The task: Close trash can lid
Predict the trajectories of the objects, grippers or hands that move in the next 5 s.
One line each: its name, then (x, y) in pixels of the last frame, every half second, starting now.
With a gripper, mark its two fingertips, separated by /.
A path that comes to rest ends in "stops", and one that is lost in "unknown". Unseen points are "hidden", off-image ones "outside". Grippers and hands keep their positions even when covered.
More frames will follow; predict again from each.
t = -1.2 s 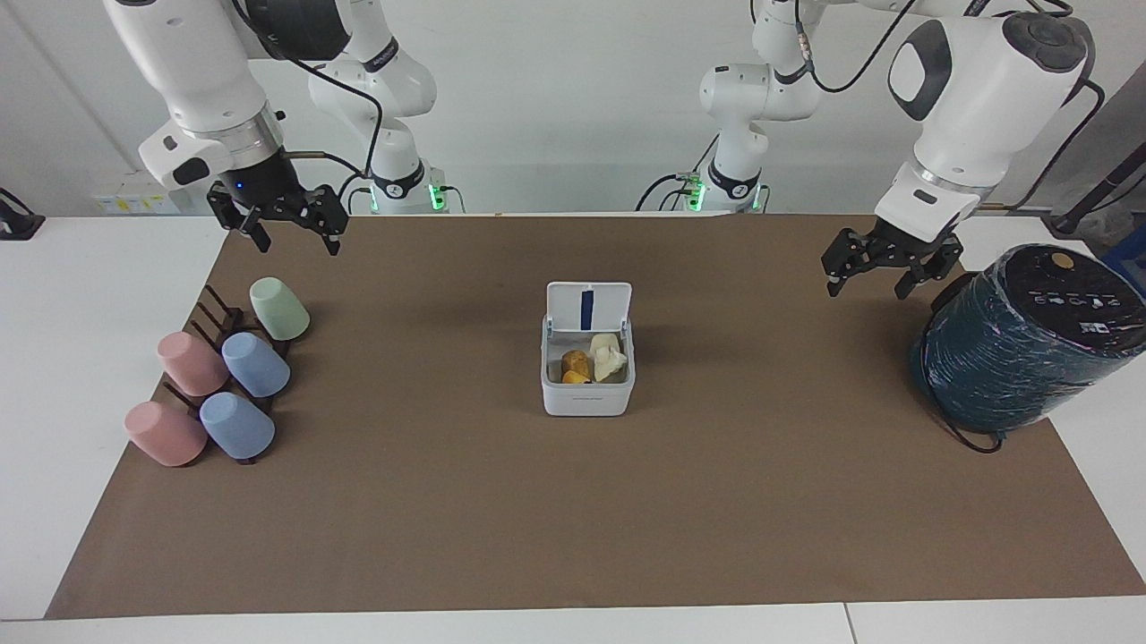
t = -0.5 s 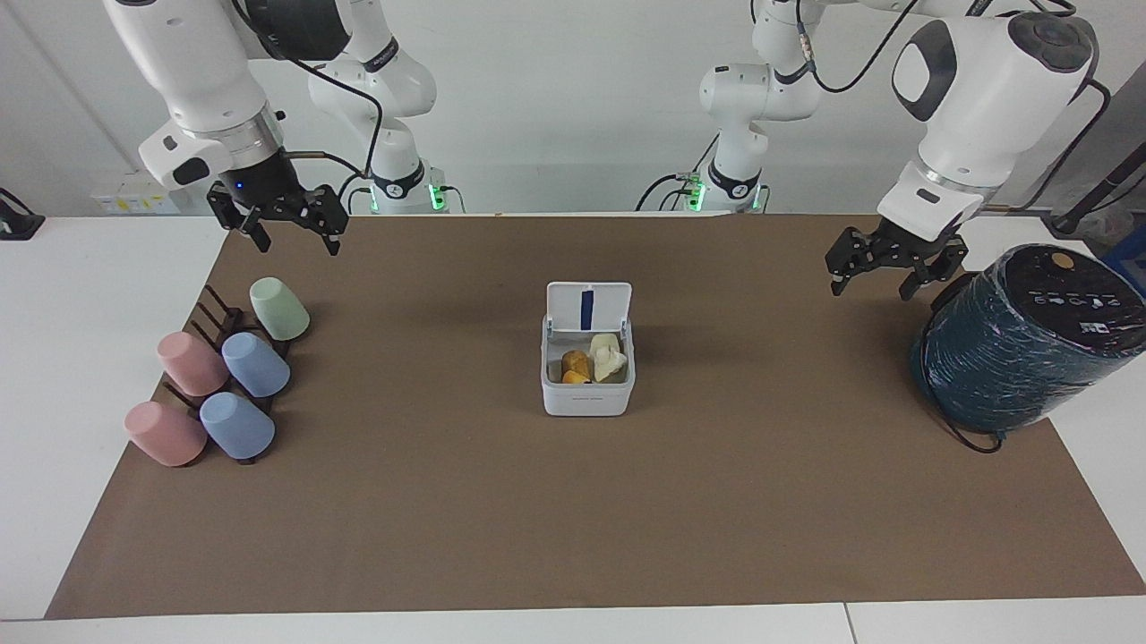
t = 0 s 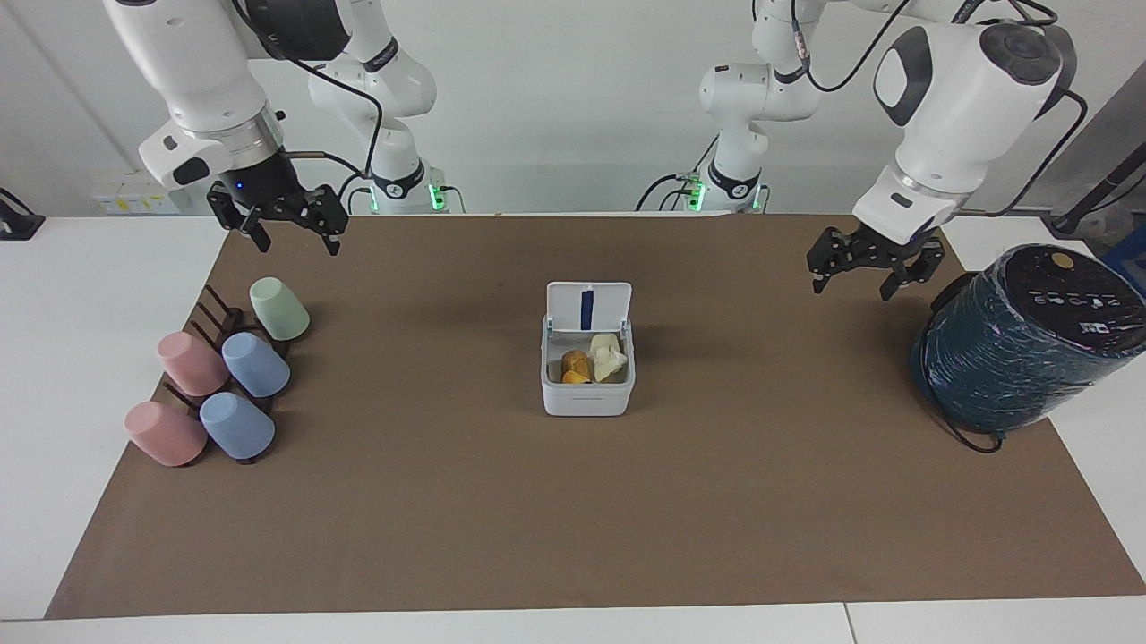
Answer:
white trash can lid: (587, 308) (587, 308) (587, 308) (587, 308) (587, 313) (587, 339) stops
robot's left gripper: (819, 289)/(882, 294) (720, 279)/(764, 281) (637, 257)/(661, 258) (596, 273)/(609, 274) (590, 315)/(591, 316) (591, 342)/(592, 343) (583, 357)/(583, 357) (596, 331)/(597, 331) (709, 304)/(711, 304) (840, 263)/(851, 264) (884, 245)/(915, 246)

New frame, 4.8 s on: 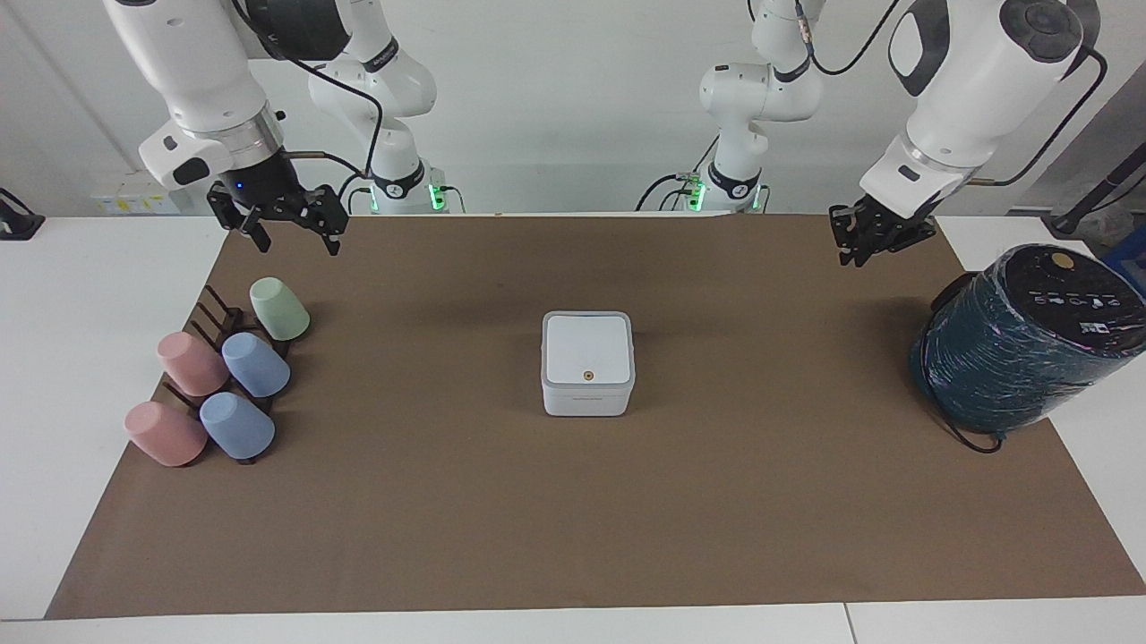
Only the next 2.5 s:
robot's left gripper: (869, 249)/(891, 249) (894, 242)/(945, 244) (859, 258)/(925, 260) (859, 261)/(925, 264) (856, 262)/(921, 265) (872, 260)/(935, 261)

